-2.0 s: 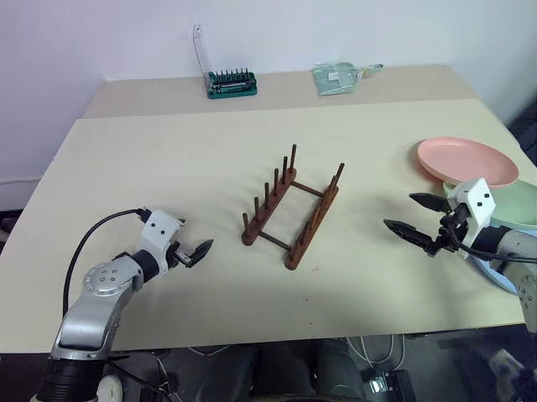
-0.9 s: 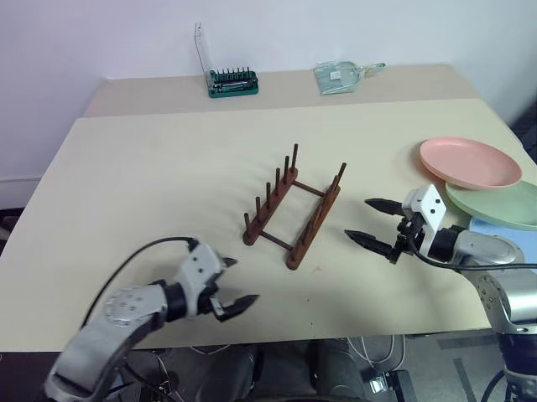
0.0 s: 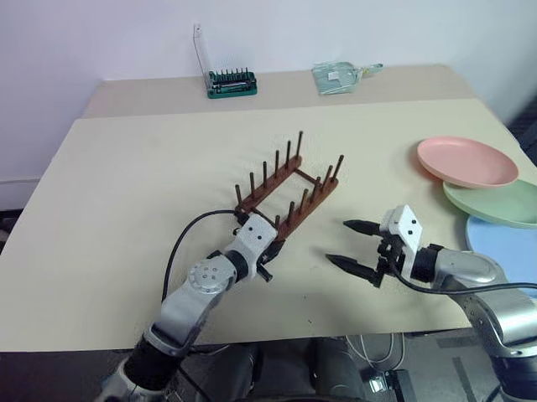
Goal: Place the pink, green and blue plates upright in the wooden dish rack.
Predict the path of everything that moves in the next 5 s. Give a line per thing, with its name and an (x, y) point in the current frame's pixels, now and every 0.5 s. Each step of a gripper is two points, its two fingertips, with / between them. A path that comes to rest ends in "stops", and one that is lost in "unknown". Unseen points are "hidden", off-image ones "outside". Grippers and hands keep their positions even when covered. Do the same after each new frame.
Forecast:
wooden dish rack: (288, 191) (318, 200) (341, 207) (341, 207) (339, 183) (339, 178) (332, 177) (327, 177) stops
pink plate: (469, 162) (469, 162) (469, 162) (469, 162) (469, 162) (469, 162) (465, 159) (467, 150) (450, 106) (397, 90) (392, 111)
green plate: (497, 202) (497, 202) (497, 202) (497, 202) (497, 202) (497, 202) (494, 197) (492, 190) stops
blue plate: (520, 253) (520, 253) (520, 253) (520, 253) (520, 253) (520, 253) (518, 250) (514, 243) stops
left gripper: (248, 213)/(284, 238) (275, 210)/(293, 240) (291, 212)/(295, 242) (289, 252)/(291, 256) (297, 216)/(300, 219) (296, 215)/(300, 219) (310, 229)/(312, 234) (303, 233)/(305, 237) (300, 234)/(302, 238) (294, 229)/(296, 234) (295, 231)/(297, 235)
right gripper: (342, 223)/(325, 255) (361, 230)/(339, 260) (380, 237)/(359, 260) (374, 248)/(373, 252) (375, 213)/(373, 217) (403, 203)/(388, 219) (444, 167)/(432, 179) (431, 164)/(426, 170) (431, 125)/(420, 130) (420, 82)/(414, 85) (432, 115)/(418, 124)

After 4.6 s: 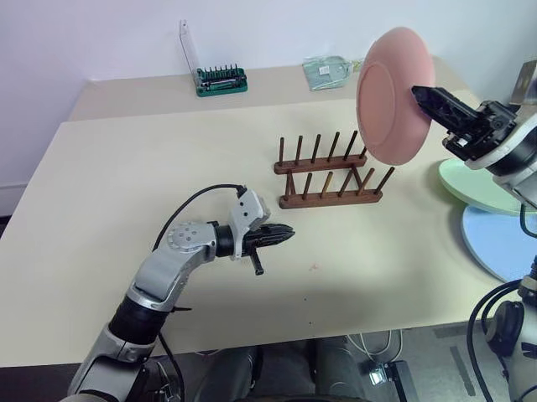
pink plate: (395, 95) (391, 115) (387, 134) (382, 141) stops
green plate: (491, 188) (491, 188) (491, 188) (485, 180) (493, 160) (434, 85) (365, 87) (345, 130) (342, 144) stops
blue plate: (514, 243) (514, 243) (514, 243) (513, 241) (512, 238) (512, 237) (512, 237) (512, 237) (512, 237) (512, 236) (509, 192)
left gripper: (293, 229)/(295, 233) (295, 231)/(298, 236) (298, 234)/(300, 238) (302, 236)/(305, 240) (302, 237)/(304, 241) (290, 230)/(292, 234) (278, 225)/(281, 229) (277, 226)/(279, 230) (283, 231)/(285, 235) (293, 238)/(295, 242) (292, 237)/(295, 241)
right gripper: (418, 86)/(411, 89) (435, 122)/(419, 133) (452, 157)/(427, 178) (449, 185)/(433, 202) (457, 170)/(452, 176) (435, 75)/(428, 78) (380, 59)/(374, 61) (376, 73)/(357, 80) (425, 116)/(391, 126) (482, 225)/(448, 235) (468, 178)/(461, 183)

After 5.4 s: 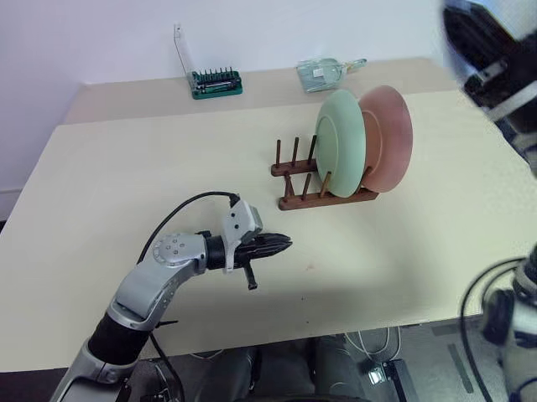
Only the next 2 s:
blue plate: (485, 38) (290, 90) (294, 136) (303, 148) (303, 148)
left gripper: (290, 239)/(292, 243) (256, 225)/(258, 229) (256, 224)/(258, 229) (252, 223)/(254, 227) (227, 216)/(230, 219)
right gripper: (452, 4)/(444, 8) (294, 62)/(287, 64) (299, 84)/(290, 86) (388, 101)/(365, 122) (417, 172)/(395, 189)

